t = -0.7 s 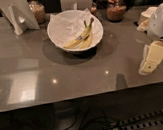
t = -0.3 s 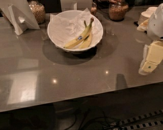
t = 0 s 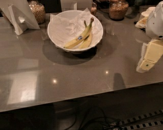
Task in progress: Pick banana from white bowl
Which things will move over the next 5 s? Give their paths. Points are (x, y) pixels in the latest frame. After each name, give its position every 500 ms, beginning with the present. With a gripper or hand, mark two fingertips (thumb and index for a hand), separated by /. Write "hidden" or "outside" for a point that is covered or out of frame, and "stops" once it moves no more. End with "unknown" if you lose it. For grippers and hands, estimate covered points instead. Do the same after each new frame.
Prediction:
robot gripper: (139, 71)/(136, 26) (128, 59)/(124, 14) (115, 49)/(111, 7) (101, 39)/(98, 3) (85, 32)/(83, 8) (84, 33)/(82, 13) (83, 35)/(79, 17) (82, 37)/(76, 22) (81, 38)/(73, 27) (83, 41)/(73, 29) (84, 42)/(75, 31)
human hand: (110, 1)/(114, 1) outside outside (143, 10)/(146, 10) outside outside outside outside outside outside outside

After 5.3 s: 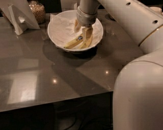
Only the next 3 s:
robot gripper: (85, 42)/(76, 32) (86, 42)/(78, 32) (88, 40)/(80, 31) (87, 39)/(81, 31) (87, 38)/(82, 32) (87, 37)/(83, 32) (88, 34)/(84, 29)

